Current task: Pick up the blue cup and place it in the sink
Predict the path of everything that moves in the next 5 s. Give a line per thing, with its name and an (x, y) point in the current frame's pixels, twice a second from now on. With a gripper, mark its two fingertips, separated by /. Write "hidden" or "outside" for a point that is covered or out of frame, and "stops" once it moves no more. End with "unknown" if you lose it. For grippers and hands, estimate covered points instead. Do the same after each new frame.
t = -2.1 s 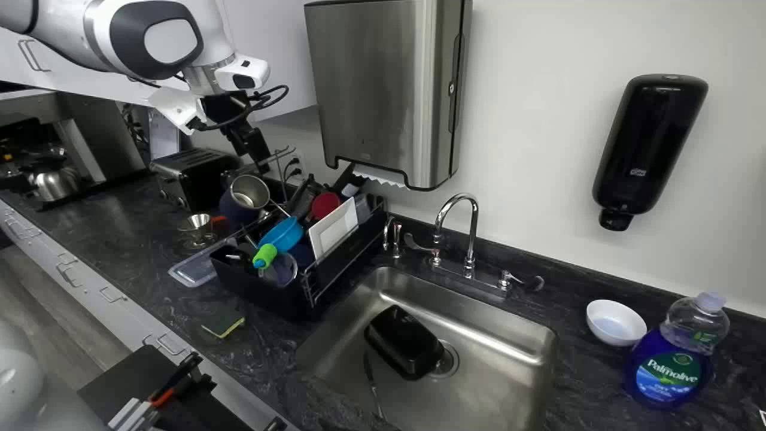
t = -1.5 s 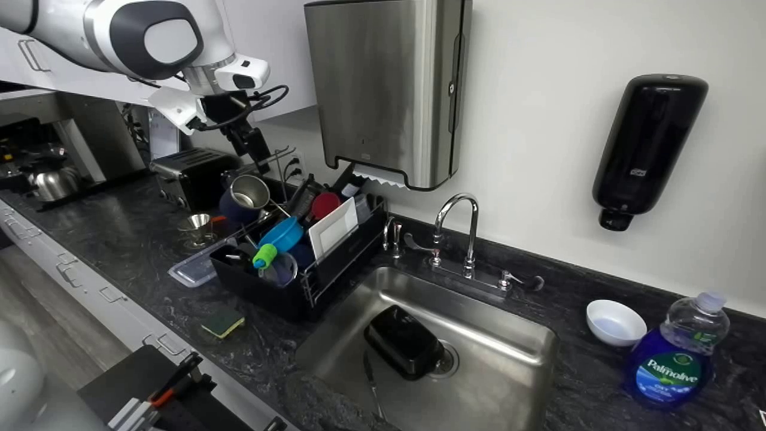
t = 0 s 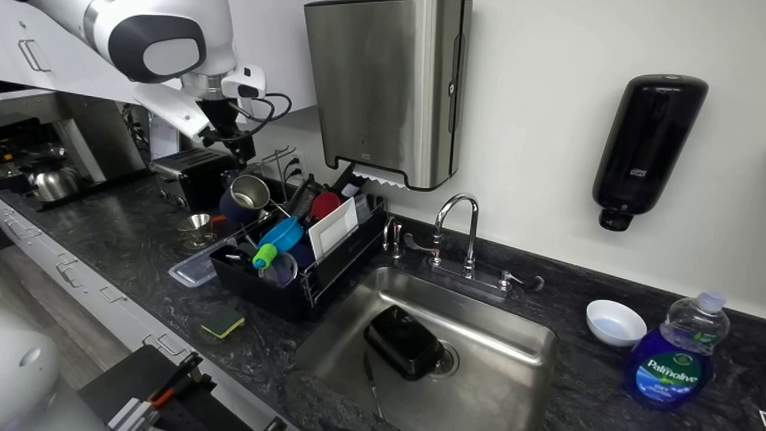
gripper: (243, 167)/(212, 147) (236, 185)/(194, 166) (235, 189)/(193, 171) (222, 173)/(175, 158) (227, 173)/(178, 168) (227, 184)/(179, 190) (233, 190)/(189, 201) (240, 202)/(200, 215) (251, 199)/(214, 213) (251, 199)/(215, 213) (243, 200)/(208, 214)

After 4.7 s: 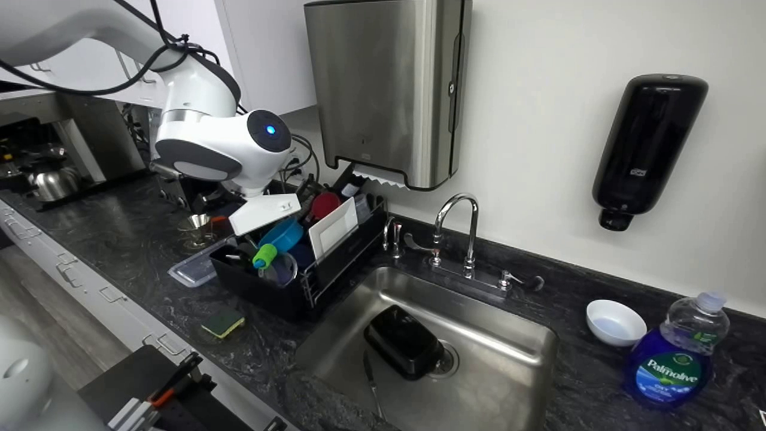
dark blue metal cup: (244, 200) (244, 200) (244, 200) (244, 200) (244, 200) (241, 198) (250, 192) (277, 185) (325, 192) (367, 210) (387, 223)
gripper: (246, 201)/(210, 214) (242, 201)/(210, 213) (233, 207)/(219, 212) (227, 207)/(224, 208) (225, 205)/(222, 207) (208, 202)/(205, 203) (226, 196)/(224, 197) (262, 180)/(259, 181) (314, 187)/(311, 189) (351, 212)/(348, 213) (377, 228)/(374, 229)

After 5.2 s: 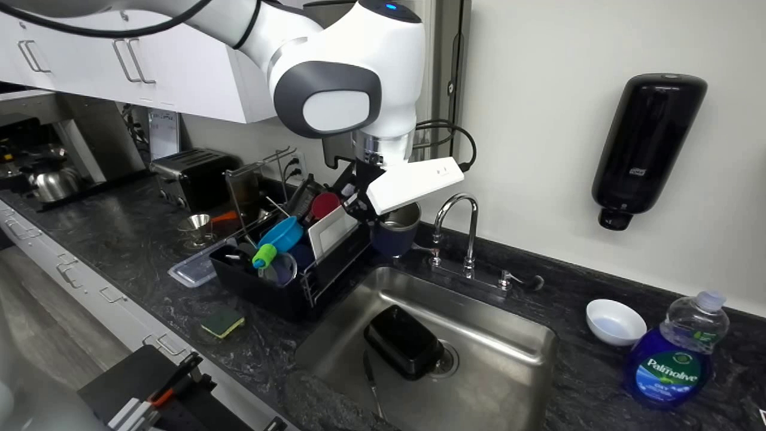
dark blue metal cup: (395, 229) (393, 227) (388, 242) (379, 313) (403, 306) (434, 308) (467, 325) (495, 345) (508, 369) (503, 383) (487, 388)
gripper: (379, 229)/(376, 230) (378, 227)/(375, 228) (372, 242)/(369, 243) (362, 317)/(359, 319) (393, 306)/(390, 307) (423, 313)/(420, 315) (455, 331)/(452, 332) (485, 348)/(483, 350) (497, 373)/(494, 375) (493, 387)/(490, 389) (475, 390)/(473, 392)

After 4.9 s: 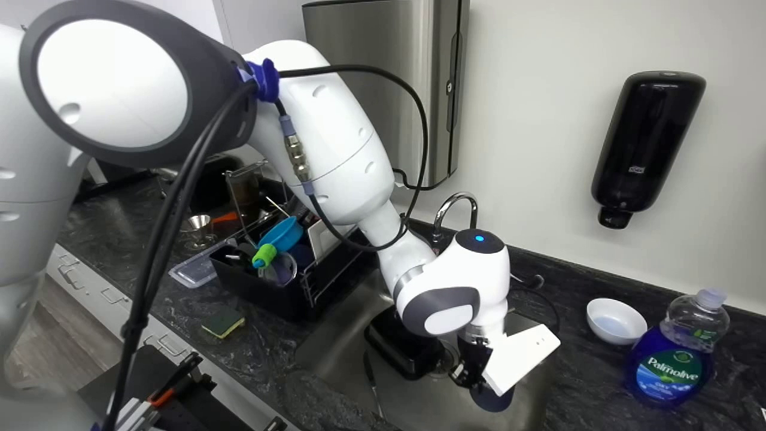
dark blue metal cup: (493, 385) (471, 392) (451, 383) (455, 384) (459, 386) (462, 387) stops
gripper: (480, 388)/(478, 390) (460, 394)/(458, 396) (440, 384)/(438, 386) (443, 389)/(441, 391) (449, 389)/(447, 391) (453, 391)/(451, 393) (453, 398)/(452, 400) (458, 393)/(451, 402) (467, 358)/(449, 381) (486, 321)/(463, 349) (513, 287)/(477, 310)

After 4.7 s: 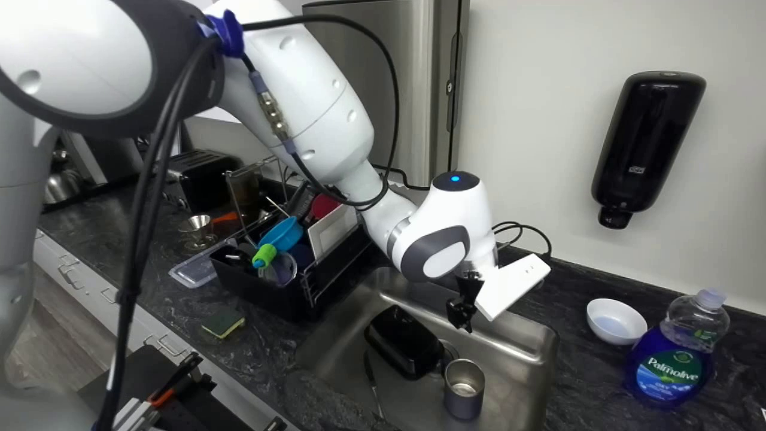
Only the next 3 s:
gripper: (498, 305)/(470, 330) (524, 278)/(482, 299) (542, 273)/(492, 291) (519, 290)/(467, 304) (473, 285)/(422, 298) (428, 280)/(380, 290) (406, 277)/(365, 286)

